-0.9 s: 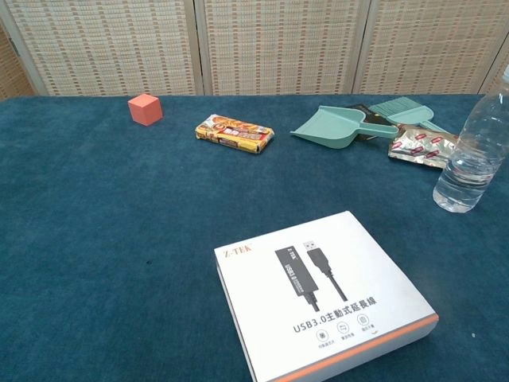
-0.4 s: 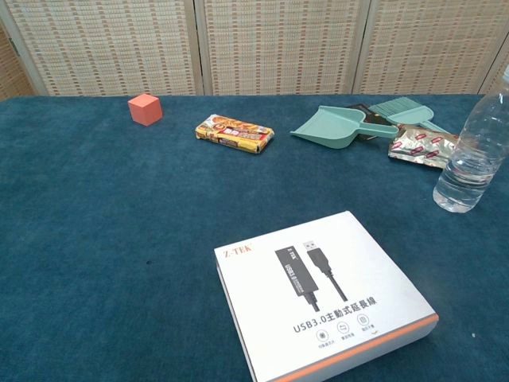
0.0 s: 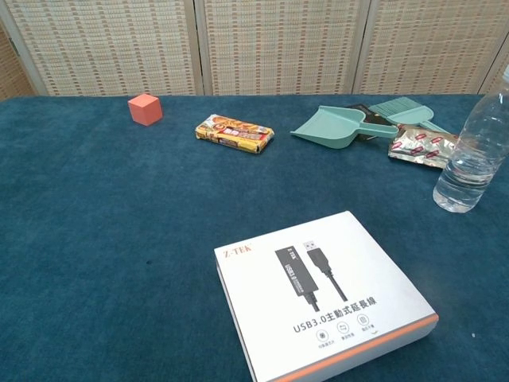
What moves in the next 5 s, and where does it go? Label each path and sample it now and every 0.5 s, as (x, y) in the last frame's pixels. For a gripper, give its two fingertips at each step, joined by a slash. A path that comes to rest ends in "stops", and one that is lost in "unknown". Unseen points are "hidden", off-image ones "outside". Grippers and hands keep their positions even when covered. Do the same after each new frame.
clear plastic water bottle: (479, 149) (479, 149) (479, 149) (476, 150) (481, 117) (482, 117) (461, 115) (479, 114) (480, 119) (470, 117) (492, 118)
black robot gripper: outside outside (506, 170)/(506, 134) (480, 168)/(476, 138) (486, 142)/(479, 97) (488, 148)/(484, 70) (477, 129)/(464, 81) (491, 131)/(479, 88) (489, 140)/(477, 93) (487, 133)/(473, 92) outside

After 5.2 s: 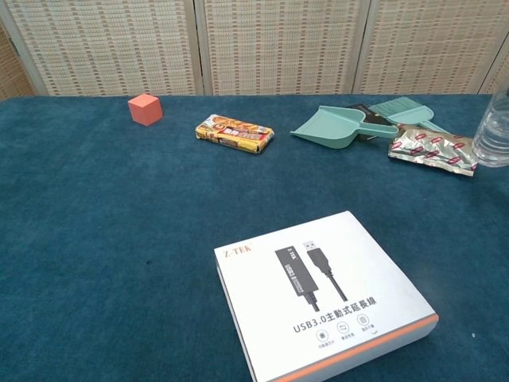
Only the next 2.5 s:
clear plastic water bottle: (505, 121) (478, 114) (483, 126) (479, 120) (482, 155) (478, 155)
black robot gripper: outside (490, 136)/(476, 88) (495, 148)/(481, 103) (493, 140)/(479, 97) (496, 171)/(480, 135) outside

